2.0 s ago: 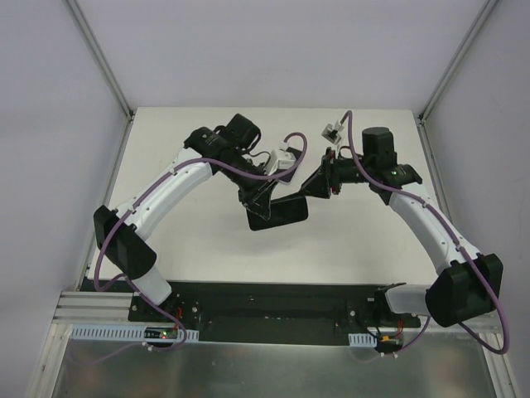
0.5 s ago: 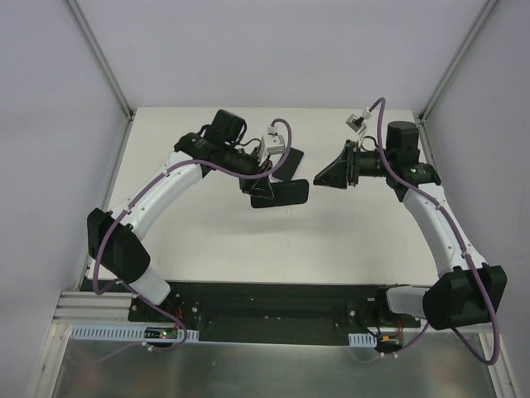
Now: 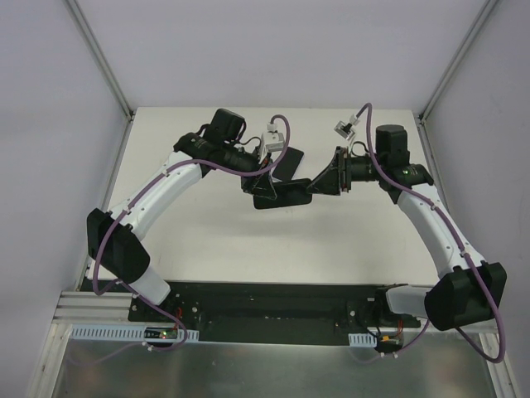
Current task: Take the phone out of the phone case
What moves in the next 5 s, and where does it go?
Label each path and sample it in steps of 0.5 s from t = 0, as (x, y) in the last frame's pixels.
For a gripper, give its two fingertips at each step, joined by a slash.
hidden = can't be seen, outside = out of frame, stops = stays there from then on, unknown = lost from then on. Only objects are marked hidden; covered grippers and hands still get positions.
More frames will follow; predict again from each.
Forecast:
black phone in black case: (282, 194) (282, 194) (282, 194) (282, 194) (282, 194) (281, 193) (281, 194) (279, 195) (276, 201) (273, 212) (276, 216)
left gripper: (276, 198)/(272, 199) (276, 198)/(272, 199) (275, 198)/(272, 199) (274, 199)/(271, 200) (275, 199)/(272, 200) (275, 198)/(272, 199) (275, 199)/(272, 200) (274, 200)/(271, 201) (271, 206)/(268, 206) (267, 219)/(265, 216) (268, 226)/(267, 222)
right gripper: (306, 189)/(308, 191) (308, 190)/(309, 192) (308, 191)/(309, 192) (307, 191)/(308, 192) (306, 189)/(307, 191) (304, 186)/(306, 188) (303, 186)/(305, 188) (300, 187)/(302, 188) (298, 192)/(300, 194) (296, 203)/(298, 203) (291, 201)/(294, 202)

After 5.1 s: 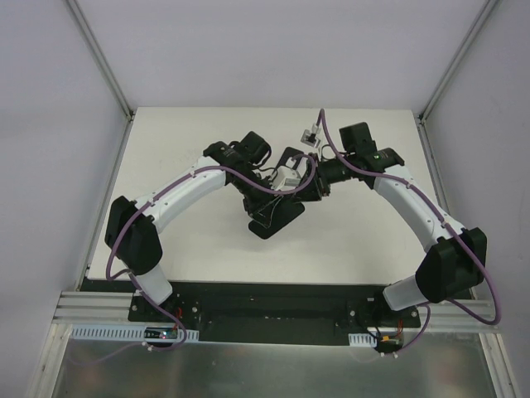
black phone in black case: (277, 216) (273, 217) (272, 216) (267, 217) (261, 215) (258, 214) (253, 217) (263, 210) (273, 203) stops
left gripper: (268, 228)/(267, 224) (265, 229)/(264, 225) (264, 227)/(263, 224) (259, 228)/(258, 224) (252, 226)/(252, 223) (249, 224)/(249, 221) (245, 227)/(245, 224) (254, 219)/(254, 216) (266, 213)/(265, 211) stops
right gripper: (290, 200)/(292, 201) (287, 201)/(289, 203) (283, 197)/(286, 199) (280, 198)/(283, 200) (278, 202)/(280, 203) (276, 205)/(278, 206) (275, 209)/(277, 210) (280, 200)/(282, 202) (290, 196)/(293, 197) (296, 185)/(298, 187) (296, 183)/(298, 185)

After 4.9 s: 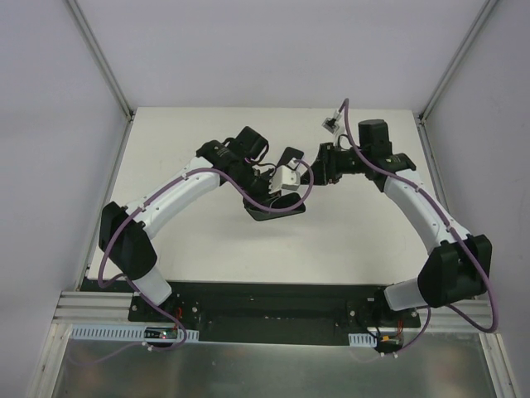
black phone in black case: (276, 206) (276, 206) (275, 206) (272, 202) (271, 202) (271, 205) (269, 205) (274, 194) (279, 173) (282, 176) (292, 164)
left gripper: (269, 213)/(267, 211) (269, 212)/(267, 210) (268, 212)/(267, 210) (265, 208)/(263, 207) (264, 207)/(263, 206) (265, 212)/(263, 210) (268, 206)/(265, 207) (272, 196)/(269, 197) (278, 175)/(274, 177) (280, 176)/(276, 178) (275, 196)/(272, 181)
right gripper: (296, 182)/(299, 183) (292, 194)/(294, 196) (287, 197)/(290, 199) (289, 192)/(291, 193) (290, 189)/(292, 190) (290, 190)/(292, 192) (290, 193)/(293, 194) (296, 179)/(299, 180) (294, 175)/(297, 177) (294, 173)/(296, 174) (299, 163)/(301, 164)

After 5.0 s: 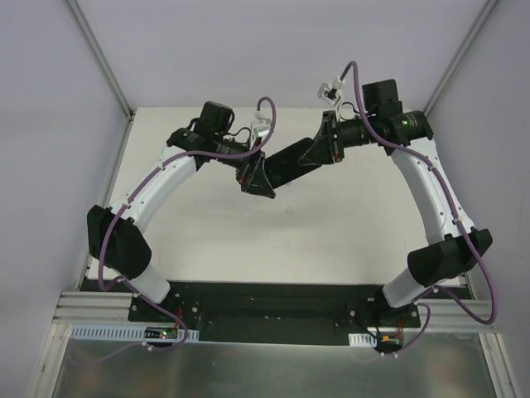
black phone in black case: (292, 163) (288, 181) (286, 179) (280, 180) (272, 174) (272, 178) (271, 187) (269, 202) (266, 221) stops
left gripper: (274, 197)/(272, 182) (274, 201)/(273, 190) (276, 203)/(272, 196) (271, 204)/(267, 199) (263, 197)/(259, 194) (263, 201)/(260, 197) (262, 210)/(259, 206) (259, 224)/(256, 219) (256, 242)/(253, 236) stops
right gripper: (299, 162)/(301, 163) (293, 177)/(297, 176) (291, 175)/(294, 175) (289, 171)/(293, 172) (299, 161)/(301, 162) (294, 182)/(296, 182) (292, 192)/(295, 192) (292, 211)/(293, 209) (294, 236)/(292, 232) stops

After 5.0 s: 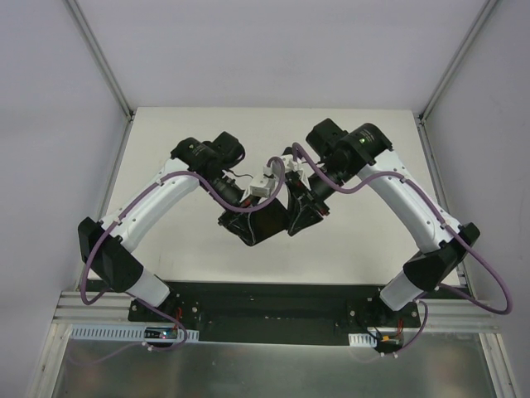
black phone in black case: (263, 222) (259, 226) (258, 228) (258, 229) (259, 227) (269, 212) (272, 200) (271, 197) stops
left gripper: (253, 244)/(251, 238) (249, 248)/(247, 242) (248, 251)/(246, 244) (250, 252)/(247, 246) (252, 251)/(250, 245) (264, 234)/(261, 228) (271, 221)/(266, 217) (273, 218)/(268, 214) stops
right gripper: (290, 235)/(288, 231) (286, 240)/(285, 236) (285, 244)/(283, 239) (284, 244)/(282, 239) (283, 245)/(281, 240) (287, 233)/(286, 229) (291, 201)/(292, 201) (291, 189)/(294, 190) (291, 187)/(293, 187) (285, 188)/(288, 188) (279, 189)/(282, 189)

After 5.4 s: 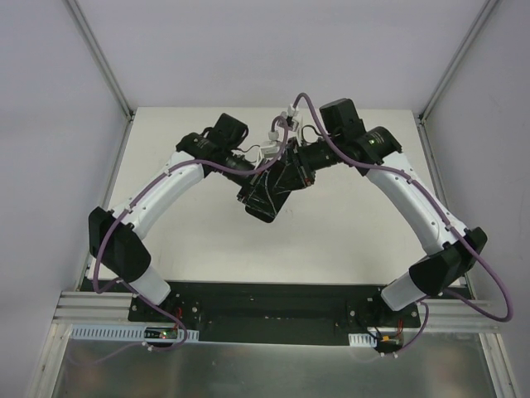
black phone in black case: (269, 193) (272, 198) (273, 202) (273, 203) (262, 173) (262, 152) (264, 148) (264, 157) (265, 173) (266, 186) (267, 189)
left gripper: (275, 214)/(269, 211) (267, 200)/(266, 183) (275, 190)/(276, 175) (281, 185)/(278, 180) (265, 153)/(261, 155) (259, 129)/(256, 133) (258, 125)/(255, 128) (258, 134)/(255, 136) (261, 151)/(258, 153) (262, 164)/(259, 166) (262, 168)/(258, 169)
right gripper: (274, 190)/(277, 190) (276, 197)/(279, 196) (275, 201)/(278, 200) (276, 202)/(279, 201) (282, 180)/(284, 182) (269, 165)/(273, 167) (259, 167)/(264, 168) (261, 175)/(266, 175) (266, 191)/(270, 188) (269, 203)/(273, 198) (270, 207)/(274, 202)

